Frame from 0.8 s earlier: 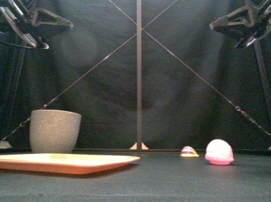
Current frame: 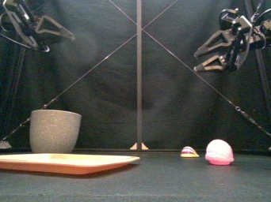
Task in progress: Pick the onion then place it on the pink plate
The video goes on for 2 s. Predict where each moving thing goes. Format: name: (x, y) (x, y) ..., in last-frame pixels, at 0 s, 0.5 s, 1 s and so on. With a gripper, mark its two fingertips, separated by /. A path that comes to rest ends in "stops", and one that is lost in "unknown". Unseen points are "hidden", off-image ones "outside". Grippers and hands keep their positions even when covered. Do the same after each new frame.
left gripper: (75, 38)/(74, 40) (74, 39)/(73, 41) (73, 44)/(71, 46) (72, 47)/(71, 49) (72, 49)/(70, 51)
right gripper: (194, 55)/(194, 70) (186, 104)/(190, 112) (183, 135)/(186, 139) (182, 145)/(184, 148) (182, 151)/(182, 154)

